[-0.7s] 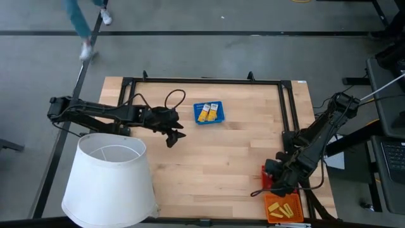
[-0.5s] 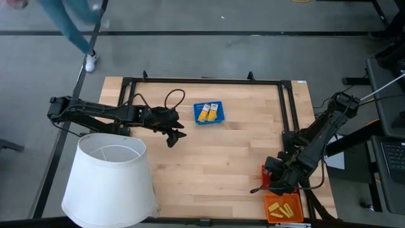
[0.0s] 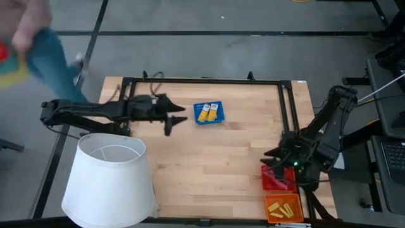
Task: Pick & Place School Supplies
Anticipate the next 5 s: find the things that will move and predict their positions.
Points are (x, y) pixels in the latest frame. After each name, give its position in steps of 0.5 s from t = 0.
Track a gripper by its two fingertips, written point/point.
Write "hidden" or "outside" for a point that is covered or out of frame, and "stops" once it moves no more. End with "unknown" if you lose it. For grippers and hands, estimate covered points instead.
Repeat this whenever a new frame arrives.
robot's left gripper: (187, 111)/(189, 119) (168, 118)/(168, 124) (162, 120)/(161, 126) stops
robot's right gripper: (260, 160)/(264, 154) (261, 146)/(263, 143) (260, 142)/(262, 138) (259, 137)/(262, 133) (250, 154)/(253, 150) (230, 155)/(229, 148) (248, 146)/(245, 139) (254, 143)/(252, 136) (255, 138)/(254, 131) stops

